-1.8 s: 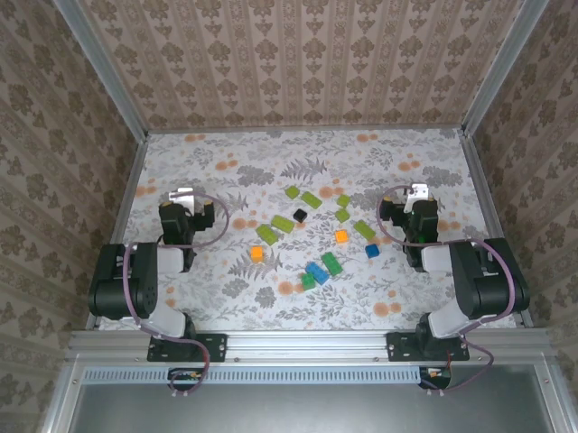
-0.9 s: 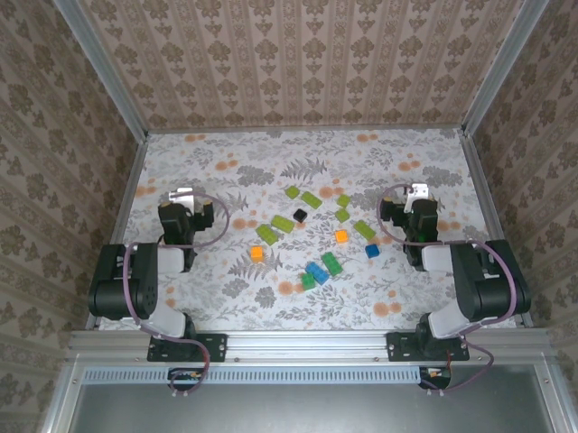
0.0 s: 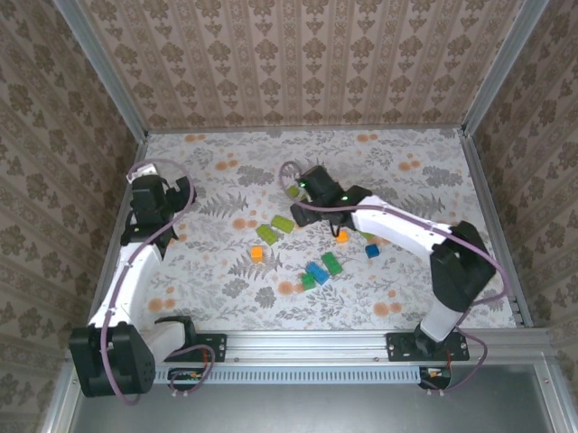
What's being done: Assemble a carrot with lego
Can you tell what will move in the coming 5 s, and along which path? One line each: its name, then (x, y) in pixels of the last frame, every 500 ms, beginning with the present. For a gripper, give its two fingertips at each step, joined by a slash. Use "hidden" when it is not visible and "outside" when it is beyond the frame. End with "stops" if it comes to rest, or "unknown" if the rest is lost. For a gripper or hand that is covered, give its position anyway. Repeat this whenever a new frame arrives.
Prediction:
robot's left gripper: (151, 197)/(182, 183) (144, 214)/(172, 195) (151, 218)/(178, 199) (151, 217)/(177, 199) (151, 217)/(177, 199) (151, 217)/(178, 199) (153, 217)/(179, 198) (157, 216)/(184, 198) stops
robot's right gripper: (301, 210)/(327, 198) (273, 228)/(292, 216) (262, 237)/(279, 226) (262, 239)/(275, 230) (263, 241)/(273, 234) (266, 238)/(274, 233) (303, 253)/(311, 248) (309, 279)/(318, 275) (302, 278)/(311, 274) stops

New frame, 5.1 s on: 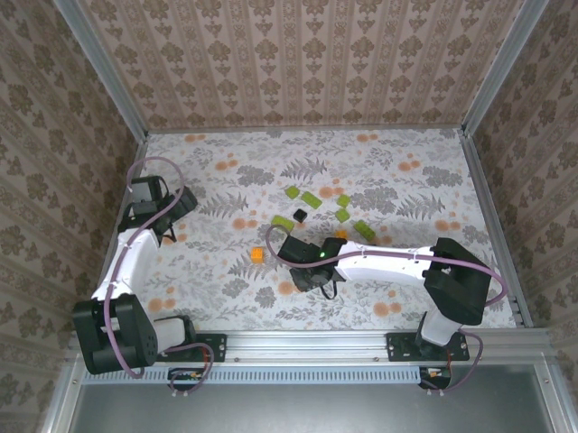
robot's right gripper: (303, 280)/(312, 276) (303, 281)/(312, 277) (304, 282)/(313, 278) (304, 283)/(312, 279) (304, 284)/(313, 280) (304, 286)/(312, 281) (303, 291)/(311, 286) (305, 295)/(313, 289) (315, 300)/(323, 294) stops

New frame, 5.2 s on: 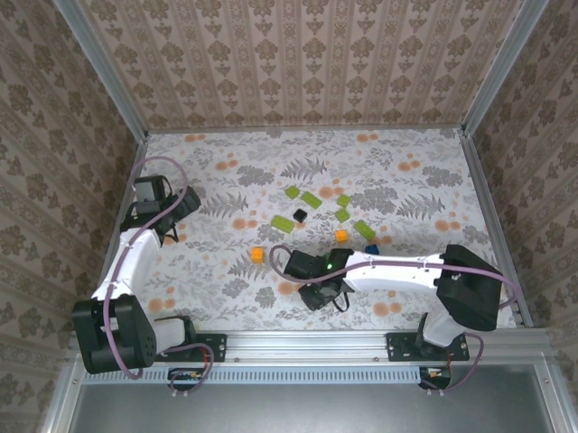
long light blue brick: hidden (317, 272) (317, 272) (317, 272) (317, 272) (317, 272) (317, 272) (316, 271) (309, 266) (296, 265) (292, 269)
robot's right gripper: (313, 302)/(321, 296) (292, 290)/(299, 283) (287, 281)/(293, 275) (288, 286)/(302, 271) (299, 271)/(316, 257) (311, 275)/(324, 264) (312, 276)/(323, 267) (314, 274)/(322, 268) (307, 266)/(314, 259) (291, 267)/(297, 260) (286, 272)/(292, 265)

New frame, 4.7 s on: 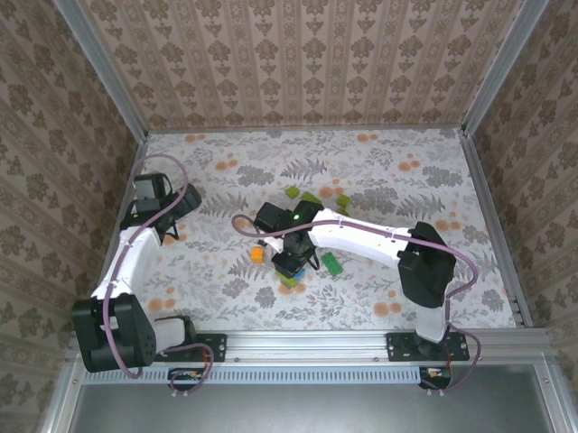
robot's right gripper: (288, 271)/(294, 264) (287, 274)/(292, 267) (285, 273)/(291, 266) (285, 275)/(291, 268) (285, 277)/(290, 269) (285, 278)/(291, 270) (285, 279)/(291, 271) (286, 274)/(293, 267) (293, 271)/(300, 265) (296, 277)/(307, 267) (291, 274)/(309, 259)

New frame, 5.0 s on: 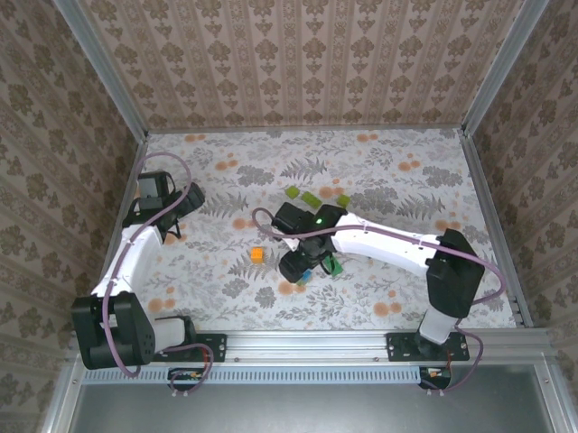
robot's left gripper: (166, 210)/(194, 195) (186, 203)/(215, 193) (213, 227)/(243, 228) (218, 248)/(248, 251) (221, 247)/(250, 253) (224, 248)/(252, 255) (234, 257)/(260, 268) (238, 259)/(263, 271) stops
robot's right gripper: (291, 273)/(309, 258) (326, 232)/(348, 224) (352, 241)/(375, 237) (360, 249)/(382, 245) (358, 251)/(378, 248) (360, 252)/(378, 250) (365, 251)/(375, 250) (356, 248)/(364, 246) (317, 245)/(324, 240) (304, 259)/(311, 254) (300, 264)/(307, 258)

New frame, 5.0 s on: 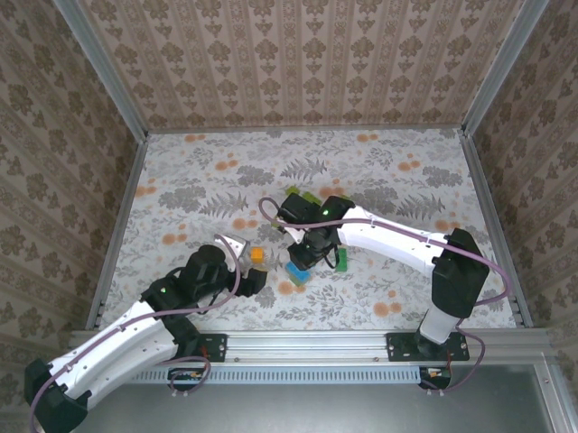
robot's right gripper: (300, 263)/(307, 258) (314, 254)/(329, 246) (310, 248)/(323, 242) (307, 246)/(321, 241) (307, 246)/(321, 241) (310, 245)/(320, 242) (311, 250)/(321, 246) (310, 252)/(323, 248) (314, 253)/(322, 249) (321, 237)/(327, 236) (315, 241)/(320, 242)

